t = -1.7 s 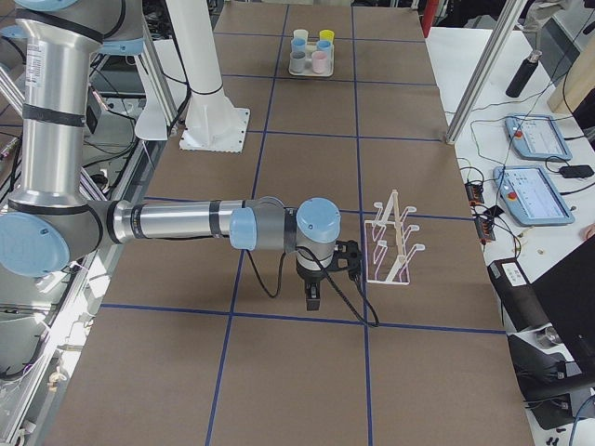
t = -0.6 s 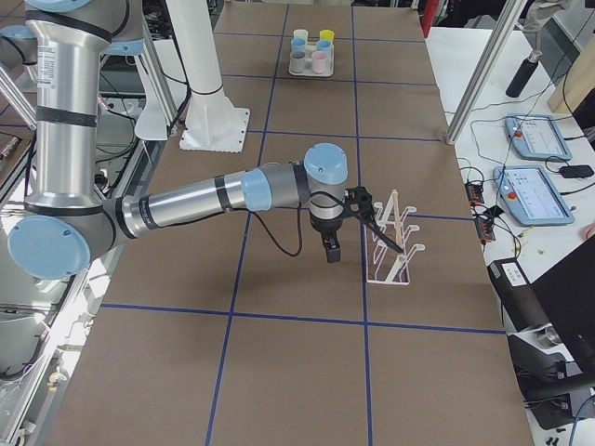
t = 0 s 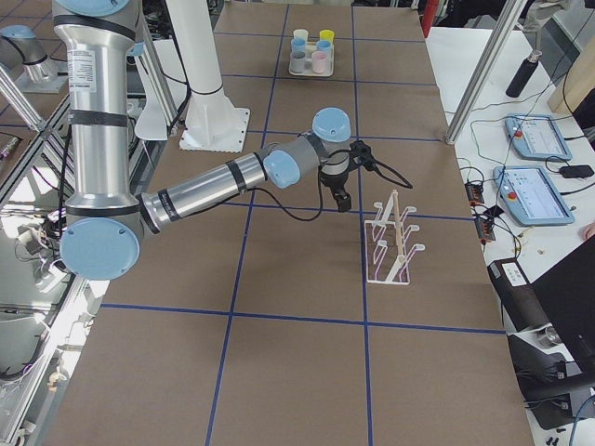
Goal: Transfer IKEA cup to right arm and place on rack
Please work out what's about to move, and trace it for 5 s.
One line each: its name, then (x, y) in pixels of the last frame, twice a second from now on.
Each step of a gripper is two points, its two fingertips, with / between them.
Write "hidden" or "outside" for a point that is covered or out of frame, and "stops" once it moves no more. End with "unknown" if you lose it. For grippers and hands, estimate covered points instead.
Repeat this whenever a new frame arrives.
yellow cup: (326, 39) (326, 39) (326, 39) (326, 39) (326, 39) (326, 39) (326, 39) (326, 39) (326, 38) (332, 26) (338, 14)
robot's left gripper: outside outside (338, 6)/(332, 13) (332, 20)/(327, 26) (331, 25)/(327, 29) (331, 28)/(329, 30) (330, 29)/(329, 31) (330, 31)/(330, 31) (330, 30)/(330, 30) (333, 22)/(333, 22) (341, 7)/(341, 7)
robot's right gripper: (328, 185)/(341, 208) (326, 149)/(341, 169) (322, 128)/(336, 146) (319, 127)/(333, 144) (319, 127)/(333, 145) (319, 128)/(333, 146) (319, 129)/(333, 147) (319, 129)/(333, 147) (318, 127)/(332, 143) (319, 112)/(336, 126) (320, 109)/(338, 120)

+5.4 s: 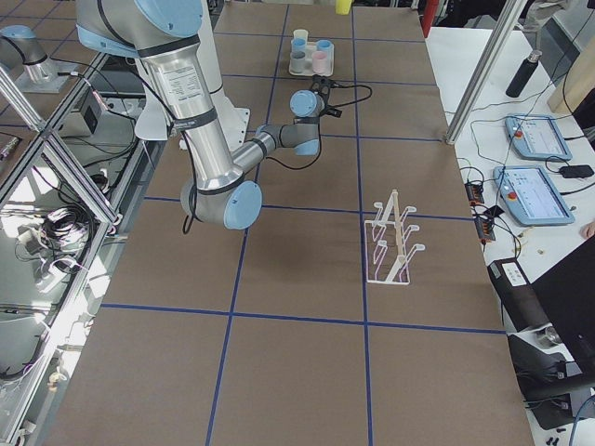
yellow cup: (343, 4) (342, 16) (340, 29) (334, 42) (327, 55) (321, 68) (317, 72) (317, 74) stops
robot's left gripper: outside (340, 2)/(340, 2) (341, 23)/(342, 23) (336, 41)/(336, 41) (328, 57)/(328, 56) (323, 62)/(323, 62) (318, 68)/(318, 68) (318, 72)/(318, 72) stops
robot's right gripper: (315, 103)/(335, 111) (311, 96)/(332, 101) (311, 93)/(331, 99) (310, 91)/(330, 97) (307, 88)/(327, 93) (306, 86)/(326, 92) (306, 85)/(325, 90) (305, 85)/(324, 90) stops

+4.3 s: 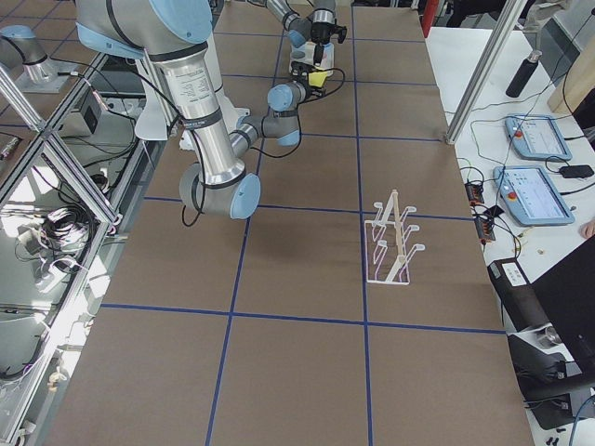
yellow cup: (317, 76) (319, 77) (320, 78) (324, 80) (342, 90) (367, 104) (401, 125) (429, 155) (439, 180) (438, 199) (436, 216)
robot's left gripper: (317, 74)/(317, 73) (317, 74)/(317, 73) (317, 72)/(319, 69) (326, 67)/(329, 62) (344, 59)/(345, 58) (361, 33)/(358, 37) (363, 22)/(358, 27) stops
robot's right gripper: (307, 84)/(322, 88) (307, 83)/(322, 87) (308, 84)/(322, 88) (315, 88)/(329, 91) (333, 99)/(347, 100) (360, 115)/(376, 108) (398, 137)/(415, 123) (432, 166)/(446, 151) (446, 196)/(459, 181) (441, 214)/(454, 200) (438, 226)/(450, 212)

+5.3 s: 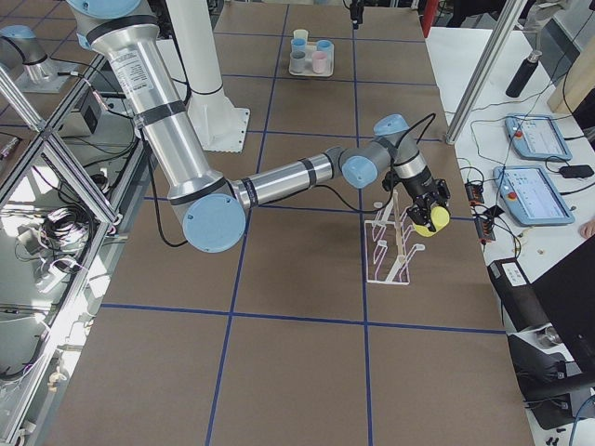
yellow cup: (431, 221) (426, 224) (420, 228) (415, 233) stops
robot's left gripper: (362, 22)/(357, 27) (362, 22)/(357, 27) (362, 22)/(357, 28) (362, 23)/(357, 28) (362, 23)/(357, 28) (360, 21)/(356, 26) (360, 10)/(354, 16) (355, 6)/(349, 14) (340, 22)/(336, 29) (330, 34)/(326, 41) (327, 38)/(325, 43)
robot's right gripper: (433, 231)/(445, 217) (426, 235)/(439, 221) (421, 237)/(433, 223) (418, 236)/(430, 222) (415, 237)/(430, 220) (415, 221)/(432, 203) (399, 192)/(424, 177) (372, 160)/(398, 157) (345, 140)/(367, 145) (339, 137)/(360, 143) (339, 137)/(359, 143)

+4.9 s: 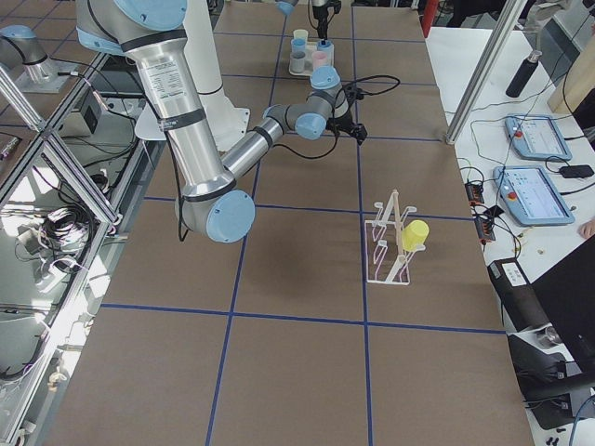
light blue cup: (324, 49) (324, 47) (325, 46) (332, 30) (339, 23) (340, 31) (338, 47) (334, 64) (327, 77) (323, 86) (323, 88)
robot's left gripper: (327, 37)/(325, 43) (326, 41)/(326, 41) (328, 36)/(328, 36) (336, 18)/(336, 18) (341, 13)/(341, 13) (342, 21)/(342, 20) (337, 44)/(338, 44) (333, 61)/(333, 60) (329, 76)/(329, 76) (321, 83)/(321, 82) (322, 86)/(322, 85)
robot's right gripper: (339, 137)/(360, 143) (338, 137)/(359, 143) (335, 135)/(356, 141) (334, 134)/(354, 139) (330, 127)/(350, 134) (325, 118)/(345, 125) (319, 111)/(339, 118) (313, 107)/(333, 114) (311, 101)/(331, 107) stops

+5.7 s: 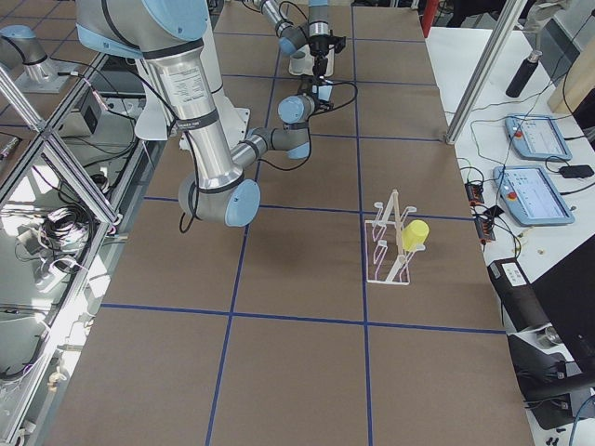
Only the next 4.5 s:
light blue cup: (322, 90) (322, 90) (322, 90) (332, 99) (347, 113) (362, 124) (386, 134) (410, 146) (424, 165) (432, 176)
robot's left gripper: (322, 86)/(322, 86) (321, 86)/(321, 86) (322, 84)/(326, 80) (333, 72)/(338, 68) (339, 52)/(338, 55) (344, 26)/(340, 33) stops
robot's right gripper: (312, 97)/(329, 102) (312, 98)/(327, 102) (313, 98)/(327, 102) (321, 104)/(335, 108) (339, 125)/(354, 126) (357, 134)/(373, 129) (386, 143)/(402, 131) (417, 158)/(428, 142) (434, 174)/(443, 159) (440, 194)/(450, 179)

